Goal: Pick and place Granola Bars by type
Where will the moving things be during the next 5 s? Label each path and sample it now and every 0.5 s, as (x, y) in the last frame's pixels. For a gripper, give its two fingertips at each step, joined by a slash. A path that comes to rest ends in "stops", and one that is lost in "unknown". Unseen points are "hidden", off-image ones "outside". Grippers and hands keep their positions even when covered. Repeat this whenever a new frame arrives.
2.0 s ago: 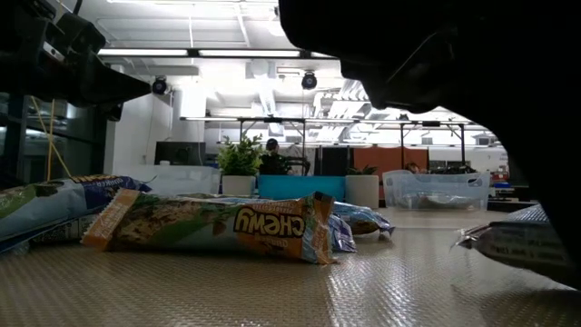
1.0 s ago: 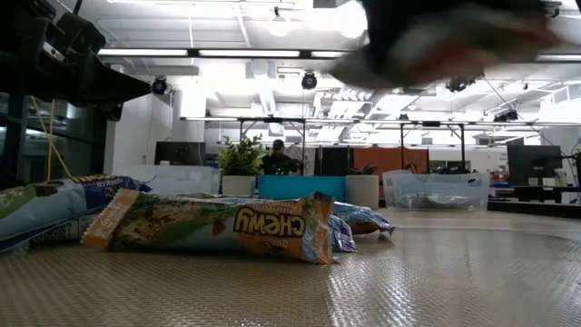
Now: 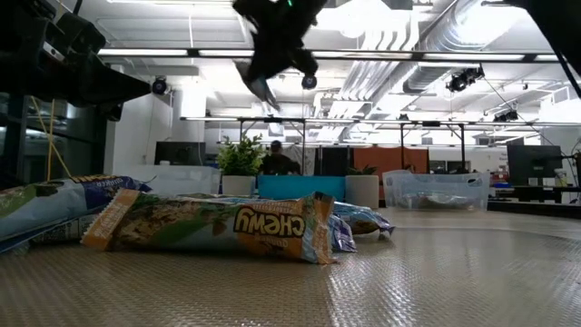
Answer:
blue and red granola bar: (257, 84) (281, 125) (304, 167) hidden hidden hidden hidden hidden hidden hidden hidden
right gripper: (247, 80)/(258, 81) (270, 124)/(277, 124) (292, 167)/(297, 166) (301, 175)/(306, 174) (310, 183)/(316, 183) (296, 104)/(300, 112) (264, 40)/(263, 57) (247, 88)/(245, 104) (245, 135)/(247, 143) (246, 162)/(245, 163) (247, 178)/(236, 176)

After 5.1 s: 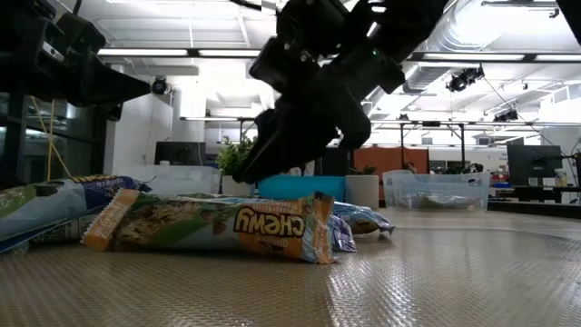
blue and red granola bar: (209, 209) (209, 209) (209, 209) (195, 195) (180, 181) (166, 167) (166, 83) hidden hidden (257, 14) (281, 68)
right gripper: (247, 182)/(234, 179) (240, 206)/(229, 202) (245, 216)/(233, 209) (234, 200)/(228, 196) (222, 184)/(224, 182) (211, 168)/(219, 169) (207, 80)/(218, 84) outside outside (271, 18)/(277, 19) (297, 66)/(303, 66)

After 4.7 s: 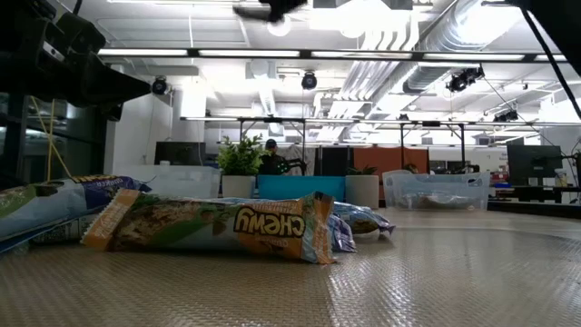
blue and red granola bar: (257, 14) (293, 95) (297, 151) (302, 174) hidden hidden hidden hidden hidden hidden hidden
right gripper: (271, 18)/(277, 19) (311, 90)/(316, 90) (318, 146)/(323, 146) (318, 178)/(327, 178) (310, 162)/(319, 163) (292, 82)/(296, 91) outside outside (339, 11)/(320, 52) (334, 55)/(311, 111) (319, 166)/(316, 178)

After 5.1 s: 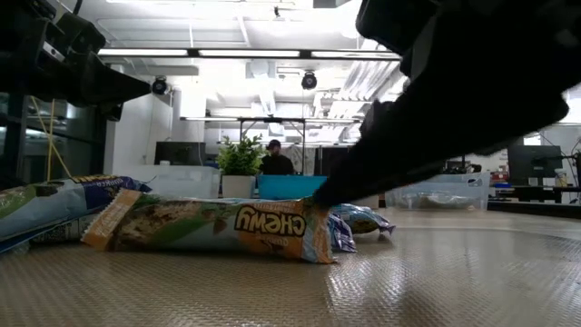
orange Chewy granola bar: (211, 226) (206, 226) (204, 226) (204, 227) (174, 227) (143, 226) (141, 226) hidden hidden hidden hidden
right gripper: (314, 200)/(318, 197) (315, 211)/(316, 200) (304, 196)/(317, 203) (299, 193)/(318, 215) (251, 232)/(295, 238) (207, 227)/(254, 236) (210, 232)/(236, 230) outside outside outside outside

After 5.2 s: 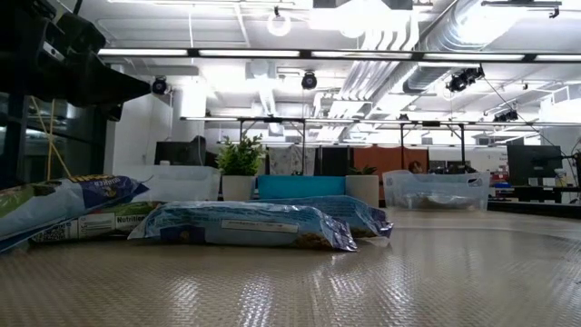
orange Chewy granola bar: hidden hidden hidden hidden hidden (424, 154) (426, 162) (421, 165) (433, 184) (438, 193) (438, 193)
right gripper: outside outside (387, 35)/(393, 35) (392, 62)/(398, 61) (398, 92)/(405, 91) (428, 143)/(436, 143) (428, 153)/(434, 153) (423, 159)/(428, 159) (438, 178)/(445, 178) (440, 179)/(456, 179) (418, 145)/(434, 149)

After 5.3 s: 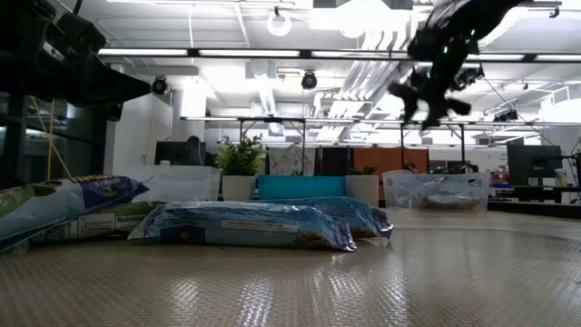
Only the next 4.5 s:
right gripper: (404, 124)/(421, 131) outside outside outside (307, 122)/(313, 144) (348, 197)/(338, 193) (356, 212)/(346, 204) (355, 232)/(349, 219) (349, 234)/(347, 224) (346, 233)/(347, 224)

